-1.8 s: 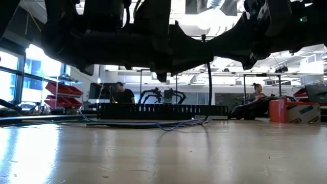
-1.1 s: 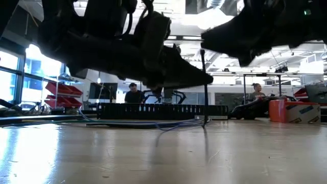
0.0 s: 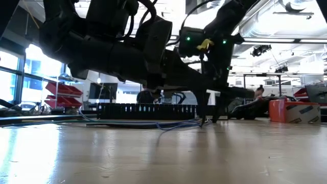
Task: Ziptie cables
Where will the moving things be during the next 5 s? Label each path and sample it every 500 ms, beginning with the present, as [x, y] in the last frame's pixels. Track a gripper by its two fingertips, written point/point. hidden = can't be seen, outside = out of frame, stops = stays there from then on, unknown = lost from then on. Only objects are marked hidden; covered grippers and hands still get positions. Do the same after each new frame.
black zip tie: [204, 93] [202, 94] [200, 97] [198, 100] [198, 100] [198, 100] [198, 100] [198, 100] [199, 102] [200, 103] [197, 104]
bundle of coloured cables: [131, 123] [135, 123] [145, 122] [157, 121] [167, 123] [155, 123] [151, 123] [151, 123] [148, 123] [146, 124] [145, 124]
robot's left gripper: [210, 84]/[210, 84] [209, 85]/[209, 85] [206, 92]/[206, 92] [204, 95]/[204, 95] [204, 95]/[204, 95] [205, 95]/[205, 95] [205, 94]/[205, 94] [205, 94]/[205, 94] [206, 90]/[206, 90] [206, 89]/[206, 89] [205, 94]/[205, 94]
robot's right gripper: [213, 123]/[202, 119] [212, 122]/[211, 122] [227, 104]/[227, 104] [246, 101]/[246, 101] [261, 119]/[261, 119] [230, 75]/[219, 74] [188, 48]/[186, 53] [182, 57]/[182, 57] [179, 64]/[179, 64] [192, 56]/[192, 56] [186, 31]/[186, 31]

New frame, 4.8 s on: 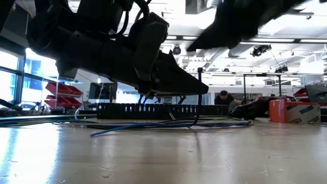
black zip tie: [200, 103] [193, 106] [193, 105] [193, 104] [192, 104] [192, 105] [192, 106] stops
robot's left gripper: [207, 89]/[207, 89] [200, 101]/[200, 101] [201, 96]/[201, 96] [199, 96]/[199, 96] [200, 95]/[200, 95] [199, 99]/[199, 99] [199, 101]/[199, 101] stops
robot's right gripper: [187, 47]/[187, 47] [178, 43]/[178, 43] [165, 26]/[165, 26] [182, 54]/[182, 54] [181, 85]/[185, 88] [183, 117]/[186, 120] [171, 117]/[174, 121] [173, 121]/[175, 123] [173, 121]/[173, 121] [170, 101]/[172, 103] [168, 113]/[172, 119]

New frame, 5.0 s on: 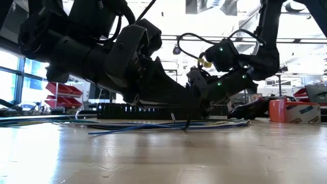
black zip tie: [191, 107] [191, 107] [185, 106] [179, 105] [181, 104] [182, 103] stops
robot's left gripper: [198, 102]/[198, 102] [198, 102]/[198, 102] [198, 102]/[198, 102] [183, 94]/[183, 94] [184, 93]/[184, 93] [185, 93]/[185, 93] [185, 93]/[185, 93] [186, 92]/[186, 92] [185, 93]/[185, 93] [186, 91]/[186, 91] [184, 97]/[184, 97]
robot's right gripper: [168, 113]/[172, 119] [170, 120]/[171, 120] [170, 105]/[170, 105] [176, 98]/[176, 98] [179, 93]/[179, 93] [179, 90]/[179, 90] [182, 90]/[182, 90] [178, 92]/[178, 92] [179, 91]/[179, 91] [179, 86]/[179, 86] [178, 82]/[178, 82]

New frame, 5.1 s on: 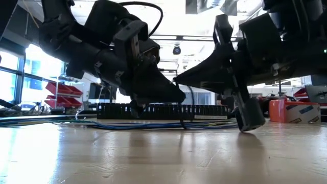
black zip tie: [184, 103] [186, 103] [194, 104] [202, 109] [196, 103] [173, 104] [172, 102] [171, 101] [174, 102] [180, 98] [176, 97]
robot's left gripper: [184, 98]/[184, 98] [185, 96]/[185, 96] [203, 88]/[203, 88] [213, 101]/[213, 101] [211, 81]/[211, 81] [185, 89]/[185, 89] [185, 91]/[185, 91] [185, 90]/[185, 90] [184, 90]/[184, 90] [189, 83]/[189, 83] [183, 75]/[183, 75]
robot's right gripper: [179, 81]/[179, 81] [183, 81]/[182, 74] [218, 34]/[215, 41] [226, 80]/[225, 82] [219, 79]/[221, 81] [191, 100]/[195, 104] [157, 110]/[163, 117] [150, 121]/[152, 123] [161, 107]/[161, 107] [178, 93]/[178, 93] [176, 88]/[176, 88]

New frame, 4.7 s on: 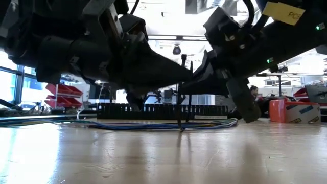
black zip tie: [183, 96] [171, 99] [172, 98] [173, 98] [172, 99] [172, 101] [170, 102] [171, 102] [171, 102] [174, 100] [178, 99]
robot's left gripper: [191, 74]/[191, 74] [175, 72]/[175, 72] stops
robot's right gripper: [180, 91]/[180, 91] [174, 105]/[174, 105] [172, 108]/[173, 105] [173, 95]/[175, 93] [180, 93]/[184, 90] [186, 94]/[194, 91] [196, 109]/[206, 106] [186, 118]/[195, 117] [179, 115]/[184, 116] [183, 112]/[183, 112] [184, 93]/[184, 93]

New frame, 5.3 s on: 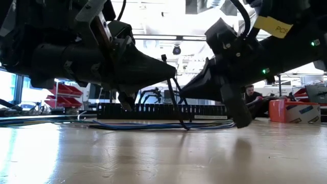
black zip tie: [178, 98] [177, 96] [177, 96] [176, 95] [176, 94] [175, 91] [172, 92] [171, 94] [171, 96] [170, 100] [176, 102]
robot's left gripper: [175, 73]/[175, 73] [175, 74]/[175, 74] [175, 74]/[175, 74] [175, 73]/[175, 73] [175, 73]/[175, 73] [176, 73]/[176, 73] [176, 79]/[176, 79] [177, 84]/[177, 84] [176, 85]/[176, 85] [179, 93]/[179, 93] [183, 103]/[183, 103]
robot's right gripper: [180, 94]/[180, 94] [176, 86]/[176, 86] [174, 88]/[174, 88] [172, 83]/[172, 83] [172, 83]/[172, 83] [170, 77]/[170, 77] [162, 64]/[162, 64] [170, 65]/[170, 65] [177, 70]/[175, 58] [202, 56]/[201, 63] [194, 74]/[202, 80]

